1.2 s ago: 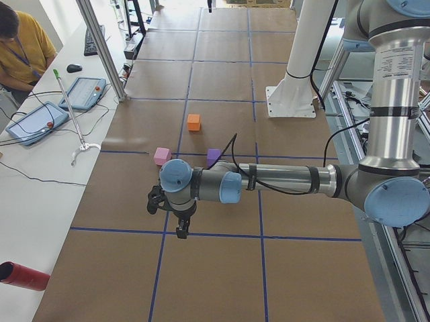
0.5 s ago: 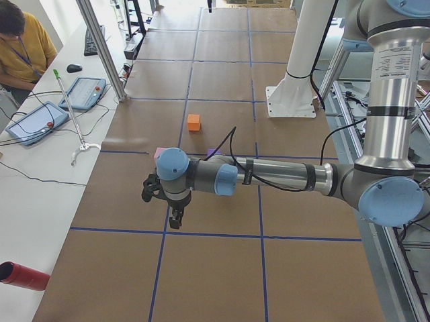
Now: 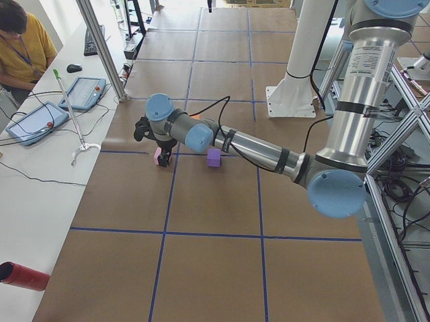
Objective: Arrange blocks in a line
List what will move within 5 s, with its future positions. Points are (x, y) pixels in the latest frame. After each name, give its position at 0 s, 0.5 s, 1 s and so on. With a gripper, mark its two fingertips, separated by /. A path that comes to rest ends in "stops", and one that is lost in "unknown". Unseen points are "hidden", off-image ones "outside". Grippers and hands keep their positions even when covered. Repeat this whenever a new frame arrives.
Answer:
orange cube: (193, 122) (193, 122) (193, 122) (193, 122) (193, 122) (193, 124) (191, 130) (186, 145) (184, 155) (186, 157) (186, 158)
black robot gripper: (163, 166)/(167, 160) (174, 127)/(177, 122) (182, 124)/(184, 118) (188, 125)/(190, 118) (190, 130)/(191, 123) (188, 132)/(190, 125) (186, 137)/(187, 131) (180, 152)/(182, 145) (177, 162)/(180, 154) (179, 164)/(182, 156) (167, 169)/(171, 161)

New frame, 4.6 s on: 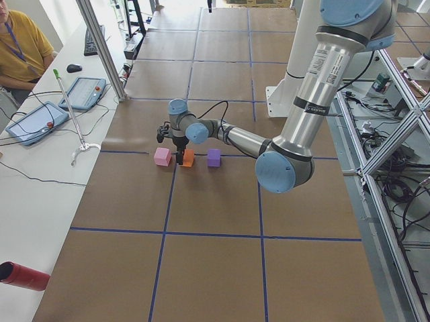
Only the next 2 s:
black robot gripper: (179, 164)/(182, 156) (164, 170)/(168, 162) (150, 178)/(155, 170) (157, 208)/(162, 198) (164, 237)/(168, 227)

